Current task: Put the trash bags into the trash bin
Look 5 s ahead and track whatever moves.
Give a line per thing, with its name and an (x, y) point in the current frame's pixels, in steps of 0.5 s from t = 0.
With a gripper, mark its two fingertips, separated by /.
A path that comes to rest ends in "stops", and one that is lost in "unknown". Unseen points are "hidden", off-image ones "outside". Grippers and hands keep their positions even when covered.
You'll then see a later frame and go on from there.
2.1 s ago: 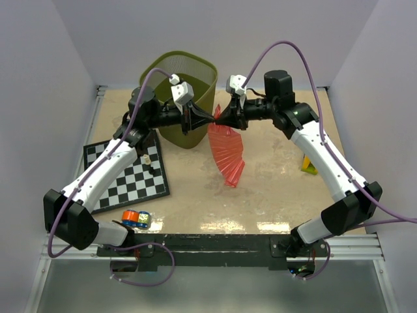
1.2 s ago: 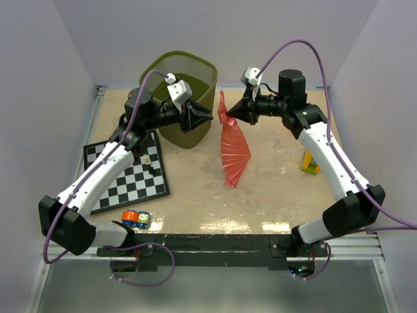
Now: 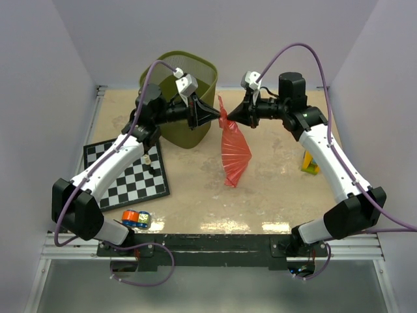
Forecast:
unfolded red plastic trash bag: (235, 145) (232, 147) (229, 150) (227, 155) stops
robot's right gripper: (227, 117)/(227, 117) (226, 123)/(229, 113) (220, 120)/(221, 114) (220, 118)/(220, 118) (223, 117)/(223, 117) (222, 118)/(222, 118) (222, 117)/(222, 117) (231, 118)/(231, 118) (226, 126)/(229, 112) (222, 124)/(223, 118) (223, 119)/(224, 119)

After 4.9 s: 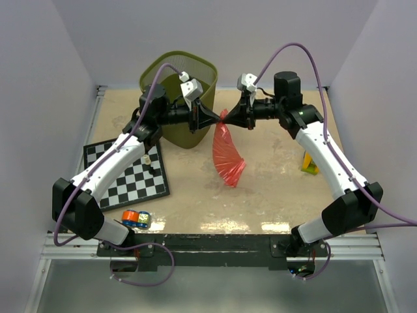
unfolded red plastic trash bag: (227, 154) (229, 148) (234, 145) (233, 142) (225, 143) (226, 147) (224, 149) (229, 148) (244, 144) stops
robot's left gripper: (221, 119)/(221, 119) (220, 119)/(220, 119) (212, 113)/(212, 113) (208, 109)/(208, 109) (207, 110)/(207, 110) (210, 115)/(210, 115) (211, 118)/(211, 118) (208, 121)/(208, 121) (209, 96)/(220, 113) (237, 88)/(249, 104) (236, 83)/(250, 96)
robot's right gripper: (223, 120)/(223, 120) (228, 116)/(228, 116) (242, 109)/(242, 109) (248, 108)/(248, 108) (244, 111)/(252, 103) (232, 115)/(241, 105) (224, 130)/(227, 122) (241, 115)/(241, 115) (252, 110)/(252, 110) (252, 99)/(252, 99) (252, 101)/(252, 101)

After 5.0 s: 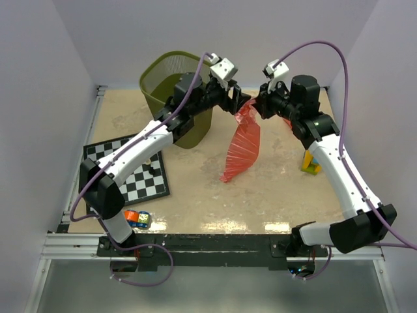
unfolded red plastic trash bag: (243, 143) (241, 133) (239, 137) (244, 133) (256, 130) (259, 135) (257, 139) (251, 142) (251, 138) (244, 125) (229, 123)
robot's left gripper: (237, 83)/(250, 96) (224, 89)/(238, 105) (243, 84)/(255, 102) (240, 84)/(252, 98) (235, 86)/(249, 98) (230, 99)/(230, 99) (227, 94)/(239, 109) (242, 102)/(244, 115) (243, 114)/(243, 114) (218, 90)/(218, 90) (218, 85)/(218, 85)
robot's right gripper: (252, 101)/(252, 101) (255, 99)/(255, 99) (254, 100)/(254, 100) (255, 100)/(255, 100) (259, 99)/(259, 99) (263, 104)/(263, 104) (253, 113)/(253, 113) (247, 115)/(247, 115) (250, 111)/(252, 108) (252, 88)/(264, 81) (236, 97)/(249, 92)

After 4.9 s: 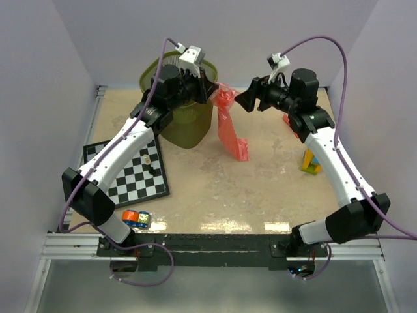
unfolded red plastic trash bag: (229, 123) (230, 123) (231, 123) (227, 126) (225, 123) (223, 122) (221, 122) (223, 119) (218, 128) (212, 140) (211, 146)
robot's left gripper: (218, 85)/(218, 85) (222, 89)/(222, 89) (225, 90)/(225, 90) (219, 94)/(219, 94) (222, 91)/(222, 91) (224, 89)/(224, 89) (226, 85)/(226, 85) (226, 85)/(226, 85) (212, 88)/(213, 89) (193, 82)/(197, 105) (210, 114)/(208, 134)
robot's right gripper: (236, 97)/(249, 92) (231, 102)/(240, 100) (238, 109)/(239, 109) (254, 106)/(258, 103) (232, 122)/(236, 107) (224, 123)/(230, 107) (219, 123)/(226, 105) (220, 103)/(220, 103) (231, 124)/(231, 124) (227, 135)/(227, 135) (224, 134)/(224, 133)

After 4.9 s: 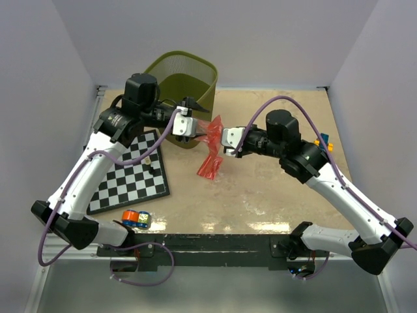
unfolded red plastic trash bag: (211, 146) (212, 146) (215, 141) (217, 135) (215, 135) (209, 136) (206, 143) (210, 140) (217, 133) (253, 108) (261, 111)
robot's left gripper: (210, 113)/(207, 134) (212, 124)/(212, 131) (197, 128)/(197, 128) (191, 123)/(191, 123) (184, 117)/(184, 117) (184, 106)/(184, 106) (201, 111)/(201, 111) (201, 110)/(201, 110) (184, 88)/(196, 110) (230, 114)/(231, 118) (258, 100)/(267, 112)
robot's right gripper: (223, 134)/(223, 134) (224, 131)/(224, 131) (245, 119)/(245, 119) (250, 119)/(250, 119) (257, 120)/(257, 120) (253, 133)/(257, 114) (223, 123)/(230, 100) (217, 114)/(219, 109) (233, 103)/(233, 103) (256, 82)/(256, 82) (268, 85)/(268, 85)

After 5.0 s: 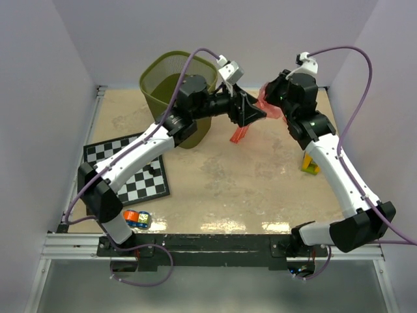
unfolded red plastic trash bag: (261, 111) (263, 112) (265, 116) (265, 118) (252, 119) (227, 120) (223, 127) (242, 125) (250, 115) (254, 112) (256, 118)
robot's left gripper: (257, 101)/(266, 113) (244, 82)/(258, 89) (236, 87)/(245, 94) (270, 108)/(278, 113) (249, 95)/(249, 95) (244, 91)/(244, 91) (242, 93)/(242, 93) (206, 79)/(217, 93) (233, 87)/(244, 98) (242, 91)/(242, 91) (216, 94)/(216, 94)
robot's right gripper: (267, 85)/(268, 85) (270, 89)/(270, 89) (276, 93)/(276, 93) (275, 94)/(275, 94) (276, 97)/(279, 98) (253, 109)/(269, 103) (244, 116)/(246, 112) (257, 99)/(257, 99) (263, 98)/(263, 98) (269, 101)/(269, 101) (280, 103)/(280, 103)

